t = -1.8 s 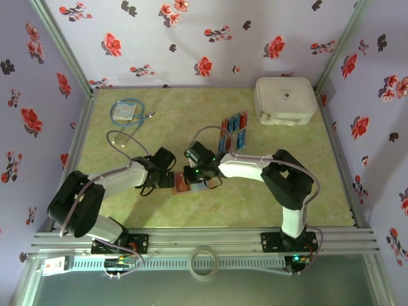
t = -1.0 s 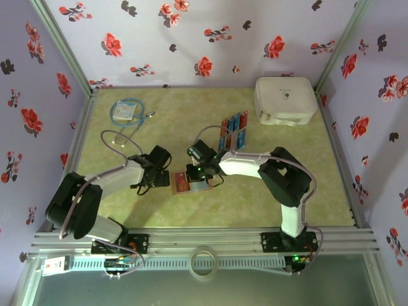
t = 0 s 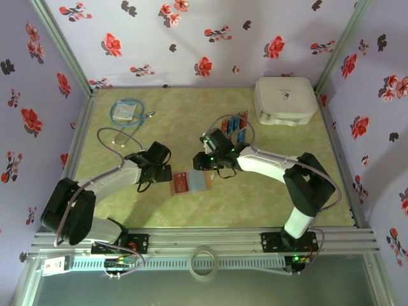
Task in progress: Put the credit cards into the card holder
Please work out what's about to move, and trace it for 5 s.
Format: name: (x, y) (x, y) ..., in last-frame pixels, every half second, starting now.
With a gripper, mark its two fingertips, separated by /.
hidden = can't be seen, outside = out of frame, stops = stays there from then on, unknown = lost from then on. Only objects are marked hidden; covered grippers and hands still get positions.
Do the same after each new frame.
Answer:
robot's left gripper: (142, 177)/(165, 174) (155, 176)/(177, 173) (159, 178)/(182, 176) (164, 179)/(186, 178) (167, 179)/(189, 178) (165, 183)/(187, 183) (164, 183)/(186, 183) (164, 183)/(186, 183) (154, 177)/(177, 176) (139, 171)/(162, 165) (140, 174)/(163, 168)
robot's right gripper: (195, 165)/(201, 165) (199, 167)/(202, 167) (199, 171)/(201, 171) (198, 174)/(200, 174) (196, 175)/(197, 175) (193, 174)/(197, 174) (191, 171)/(199, 171) (189, 172)/(196, 172) (184, 170)/(191, 171) (172, 177)/(180, 177) (173, 175)/(181, 175)

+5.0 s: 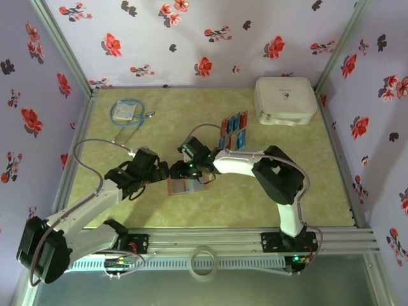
robot's left gripper: (140, 174)/(163, 168) (143, 176)/(166, 171) (147, 175)/(169, 171) (151, 175)/(172, 171) (151, 175)/(173, 171) (151, 176)/(173, 172) (152, 176)/(174, 172) stops
robot's right gripper: (173, 176)/(181, 176) (198, 147)/(208, 146) (214, 143)/(223, 141) (219, 146)/(227, 144) (218, 146)/(226, 144) (216, 147)/(224, 145) (217, 144)/(226, 143) (218, 144)/(227, 143) (216, 143)/(224, 141) (223, 139)/(230, 137) (227, 143)/(234, 142)

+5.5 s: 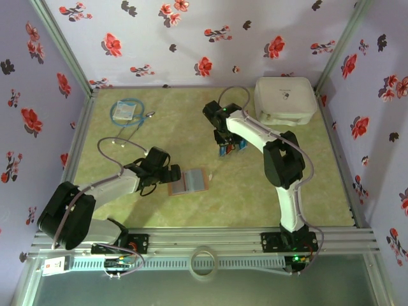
red VIP credit card: (230, 145) hidden hidden (212, 143) (199, 167) (195, 166) (193, 169) (191, 173) (190, 174) stops
robot's left gripper: (155, 176)/(176, 172) (155, 176)/(176, 172) (153, 176)/(174, 173) (147, 175)/(170, 173) (148, 178)/(170, 176) (150, 179)/(172, 177) (151, 182)/(174, 181) stops
robot's right gripper: (229, 143)/(234, 142) (231, 142)/(231, 142) (230, 135)/(230, 135) (211, 145)/(211, 145) (203, 166)/(203, 166) (199, 166)/(199, 166) (197, 171)/(197, 171) (196, 173)/(196, 173) (195, 175)/(195, 175) stops

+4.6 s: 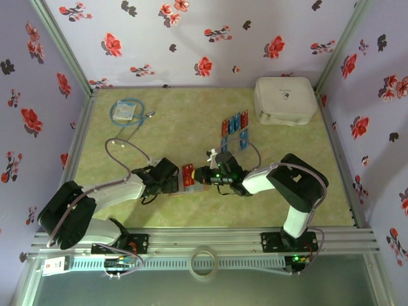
robot's left gripper: (150, 185)/(172, 183) (150, 185)/(172, 183) (150, 185)/(172, 183) (150, 185)/(172, 183) (150, 184)/(172, 183) (150, 184)/(172, 183) (150, 184)/(172, 183) (150, 184)/(172, 182) (147, 183)/(169, 181) (137, 183)/(160, 179) (138, 186)/(160, 182)

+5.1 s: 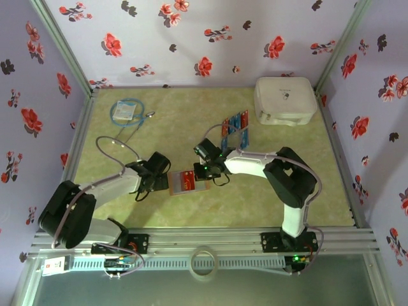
red VIP credit card: (187, 180) (184, 182) (180, 183) (179, 183) (186, 181) (186, 181) (184, 181) stops
robot's left gripper: (138, 186)/(160, 182) (138, 185)/(161, 182) (139, 184)/(161, 181) (139, 183)/(161, 181) (141, 179)/(163, 177) (146, 181)/(168, 180) (147, 181)/(169, 180) (147, 181)/(170, 180) (140, 178)/(163, 176) (143, 176)/(166, 173) (161, 174)/(184, 173)
robot's right gripper: (198, 176)/(198, 176) (193, 178)/(193, 178) (187, 181)/(187, 181) (189, 181)/(189, 181) (201, 178)/(201, 178) (197, 177)/(197, 177) (192, 180)/(192, 180) (189, 180)/(189, 180) (191, 169)/(193, 169) (205, 167)/(207, 167) (205, 171)/(206, 171)

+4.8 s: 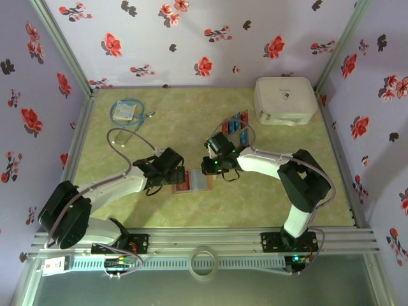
robot's left gripper: (156, 175)/(179, 173) (164, 175)/(186, 175) (167, 176)/(190, 178) (172, 177)/(194, 179) (171, 180)/(193, 182) stops
robot's right gripper: (204, 170)/(205, 170) (204, 173)/(205, 173) (202, 174)/(202, 174) (201, 174)/(202, 174) (199, 173)/(203, 173) (198, 171)/(204, 171) (197, 172)/(205, 172) stops

